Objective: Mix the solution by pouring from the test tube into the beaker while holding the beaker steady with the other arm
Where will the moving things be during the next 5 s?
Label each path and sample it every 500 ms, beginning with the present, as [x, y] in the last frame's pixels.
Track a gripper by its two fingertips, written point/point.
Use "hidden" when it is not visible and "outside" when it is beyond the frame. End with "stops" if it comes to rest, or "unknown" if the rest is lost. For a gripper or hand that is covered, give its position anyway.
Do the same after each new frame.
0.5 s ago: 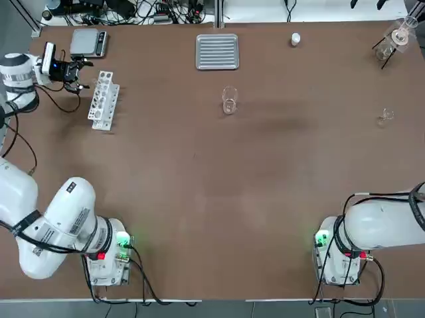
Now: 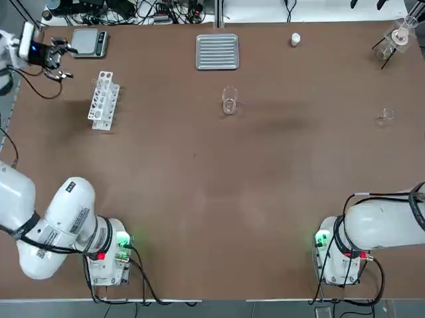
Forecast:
left gripper: [78, 52]/[73, 76] [88, 36]/[83, 59] [98, 20]/[94, 42] [108, 4]/[104, 25] [113, 2]/[109, 22] outside outside outside outside outside outside

